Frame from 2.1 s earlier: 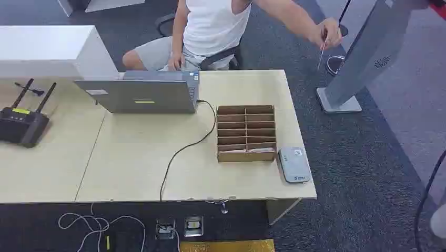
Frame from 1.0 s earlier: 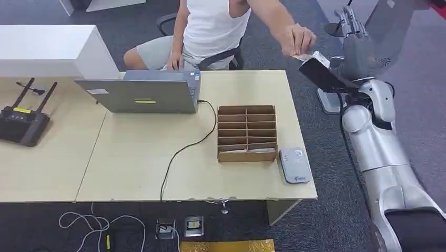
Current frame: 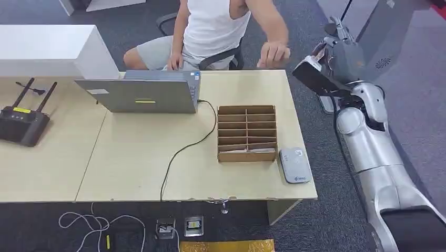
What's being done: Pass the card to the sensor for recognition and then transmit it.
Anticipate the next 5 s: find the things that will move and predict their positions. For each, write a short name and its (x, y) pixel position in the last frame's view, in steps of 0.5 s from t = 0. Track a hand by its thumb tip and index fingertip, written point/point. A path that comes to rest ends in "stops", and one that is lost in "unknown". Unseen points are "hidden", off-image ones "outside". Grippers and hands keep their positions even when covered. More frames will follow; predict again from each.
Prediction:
printed card: (319, 54) (317, 95) (306, 150) (304, 153) (306, 143) (314, 96) (304, 66) (291, 82) (286, 83) (263, 104) (253, 103)
robot hand: (320, 60)/(314, 52) (318, 99)/(312, 93) (307, 155)/(305, 148) (305, 156)/(303, 150) (307, 146)/(304, 140) (316, 101)/(311, 94) (306, 72)/(302, 65) (293, 87)/(290, 80) (294, 89)/(293, 77) (309, 55)/(318, 15) (291, 88)/(301, 45)
human hand on the left: (181, 68)/(176, 71) (171, 68)/(162, 70) (167, 69)/(157, 70) (167, 69)/(157, 70) (164, 69)/(156, 70) (159, 69)/(151, 71) stops
human hand on the right: (259, 66)/(263, 66) (229, 94)/(227, 96) (252, 98)/(269, 106) (253, 100)/(274, 114) (261, 101)/(280, 118) (266, 93)/(283, 104) (284, 69)/(300, 61) (273, 81)/(286, 81) (272, 83)/(284, 82) (259, 102)/(266, 102) (251, 102)/(257, 103)

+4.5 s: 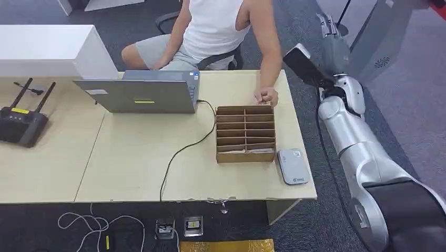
printed card: (263, 104) (253, 103) (243, 102) (232, 101) stops
robot hand: (309, 55)/(318, 15) (291, 88)/(301, 45) (272, 122)/(284, 76) (254, 155)/(267, 107) (260, 162)/(272, 121) (264, 167)/(274, 132) (261, 165)/(270, 130) (257, 165)/(267, 133) (256, 167)/(265, 138) (254, 165)/(263, 134) (251, 162)/(259, 128)
human hand on the left: (157, 69)/(150, 72) (157, 69)/(150, 72) (157, 69)/(150, 72) (157, 69)/(151, 72) (175, 33)/(170, 33) (190, 3)/(186, 2) outside (207, 1)/(213, 2) (221, 23)/(226, 27) (213, 62)/(211, 68) (203, 68)/(197, 72)
human hand on the right: (259, 102)/(266, 102) (251, 102)/(257, 103) (243, 102)/(248, 104) (235, 102)/(240, 105) (236, 102)/(240, 105) (237, 102)/(241, 105) (243, 100)/(246, 103) (248, 98)/(250, 100) (245, 96)/(247, 99) (242, 96)/(244, 99) (239, 96)/(240, 100)

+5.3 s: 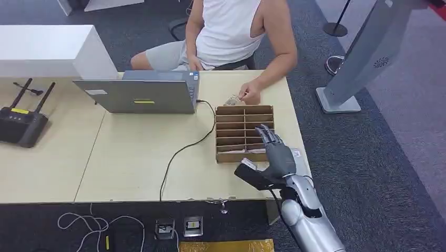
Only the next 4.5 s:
printed card: (259, 150) (259, 150) (259, 150) (259, 152) (257, 152) (269, 92) (274, 52) (270, 69) (276, 87) (278, 91)
robot hand: (249, 163)/(256, 128) (247, 166)/(255, 134) (252, 161)/(256, 142) (255, 157)/(254, 149) (254, 155)/(251, 150) (269, 99)/(264, 93) (276, 60)/(270, 54) (271, 74)/(267, 68) (281, 82)/(285, 62) (293, 71)/(307, 31)
human hand on the right: (240, 96)/(240, 100) (238, 96)/(240, 100) (238, 96)/(239, 100) (238, 96)/(239, 100) (239, 96)/(240, 100) (244, 82)/(249, 88) (251, 67)/(259, 71) (261, 69)/(267, 71) (270, 85)/(274, 90) (275, 90)/(277, 97)

